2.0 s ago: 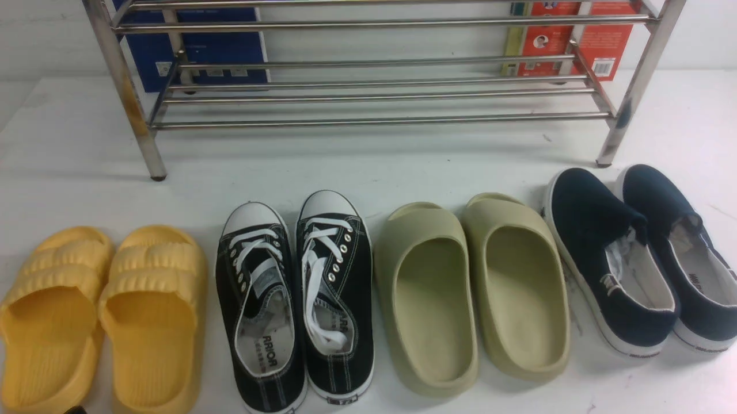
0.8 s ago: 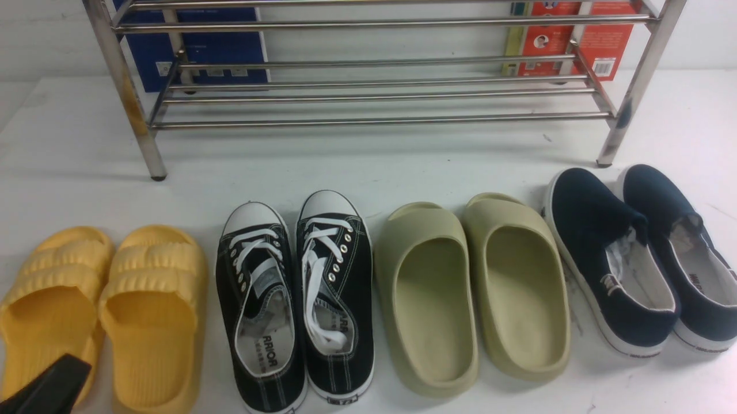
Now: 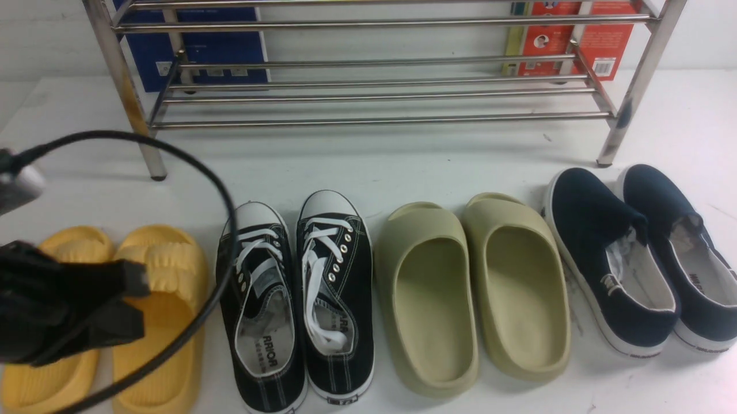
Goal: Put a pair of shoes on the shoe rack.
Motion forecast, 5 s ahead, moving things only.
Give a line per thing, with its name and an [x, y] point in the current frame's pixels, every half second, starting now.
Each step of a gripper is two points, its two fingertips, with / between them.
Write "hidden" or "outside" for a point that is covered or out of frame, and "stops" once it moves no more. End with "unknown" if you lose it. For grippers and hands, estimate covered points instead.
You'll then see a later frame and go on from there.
black lace-up sneaker: [263, 306] [263, 306] [263, 306] [262, 308] [260, 284] [260, 213] [247, 145] [238, 111] [237, 99] [236, 89] [237, 92]
robot's left gripper: [128, 329]/[128, 329] [239, 312]/[239, 312] [222, 342]/[261, 338] [238, 356]/[244, 356] [207, 327]/[207, 327] [216, 247]/[216, 247] [204, 167]/[204, 167] [208, 125]/[208, 125] [206, 116]/[206, 116] [209, 108]/[210, 107] [203, 93]/[217, 88]

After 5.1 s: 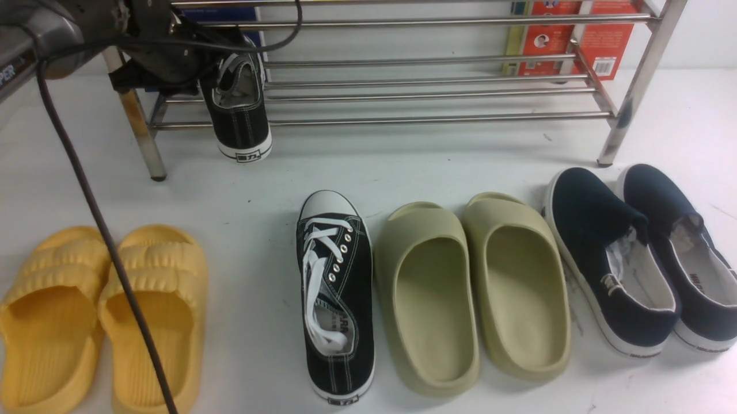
black lace-up sneaker: [336, 297] [336, 297] [336, 297] [336, 297] [336, 297] [336, 297] [336, 297] [336, 297] [336, 297] [334, 253] [329, 181]
robot's left gripper: [196, 86]/[214, 80] [212, 117]/[215, 116] [278, 170]/[278, 170] [246, 147]/[246, 147] [232, 137]/[232, 137] [227, 132]/[227, 132] [210, 145]/[210, 145] [310, 302]/[311, 301] [296, 331]/[335, 327] [309, 340]/[314, 339] [308, 254]/[313, 254]

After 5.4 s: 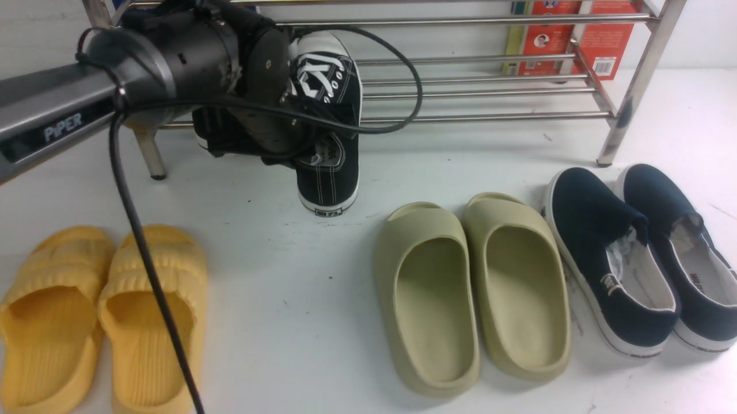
black lace-up sneaker: [326, 123] [312, 109] [298, 94] [296, 88] stops
robot's left gripper: [299, 159]/[304, 158] [275, 140]/[279, 139] [274, 121]/[278, 120] [271, 105]/[275, 104] [268, 101]/[272, 100] [267, 85]/[279, 81] [242, 73]/[259, 66] [301, 119]/[306, 118] [313, 158]/[313, 158] [301, 133]/[301, 133] [290, 148]/[290, 148]

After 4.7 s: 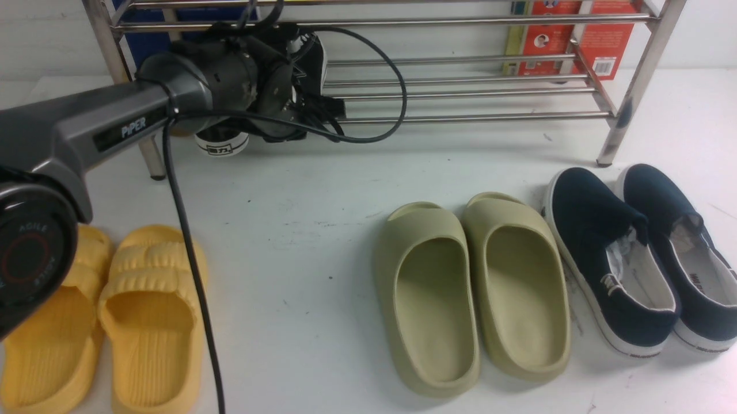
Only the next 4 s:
robot's left gripper: [295, 129]/[295, 129] [292, 160]/[292, 160] [254, 197]/[254, 197] [175, 318]/[175, 318] [165, 337]/[165, 337] [34, 362]/[34, 362] outside stops

